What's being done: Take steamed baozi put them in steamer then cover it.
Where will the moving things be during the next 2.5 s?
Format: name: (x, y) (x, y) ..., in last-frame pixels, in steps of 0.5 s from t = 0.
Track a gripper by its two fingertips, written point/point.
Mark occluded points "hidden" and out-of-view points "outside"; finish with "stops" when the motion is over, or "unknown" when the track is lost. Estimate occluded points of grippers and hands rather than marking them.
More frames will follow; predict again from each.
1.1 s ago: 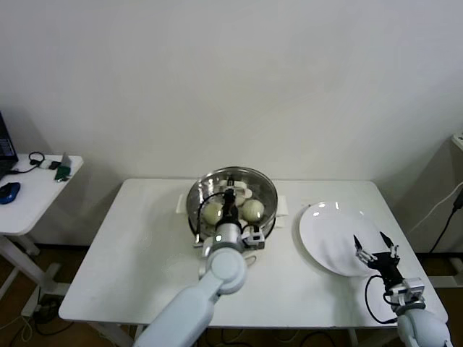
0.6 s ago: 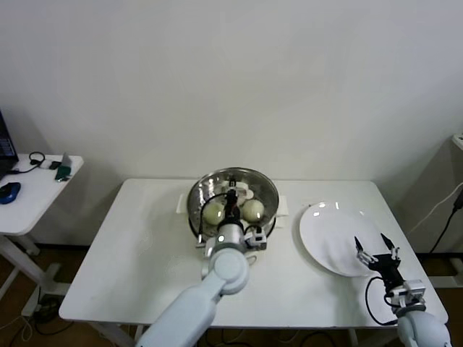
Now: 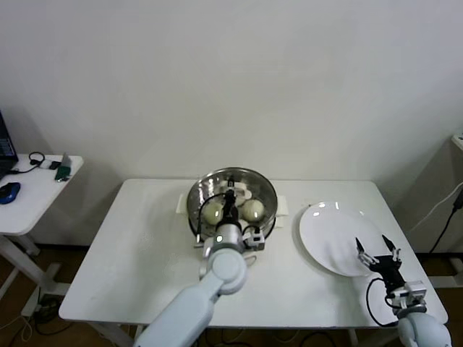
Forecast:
robot's left gripper: (230, 179)/(230, 180) (230, 181)/(230, 183) (228, 177)/(229, 185) (222, 175)/(227, 195) (195, 181)/(207, 201) (143, 196)/(169, 211)

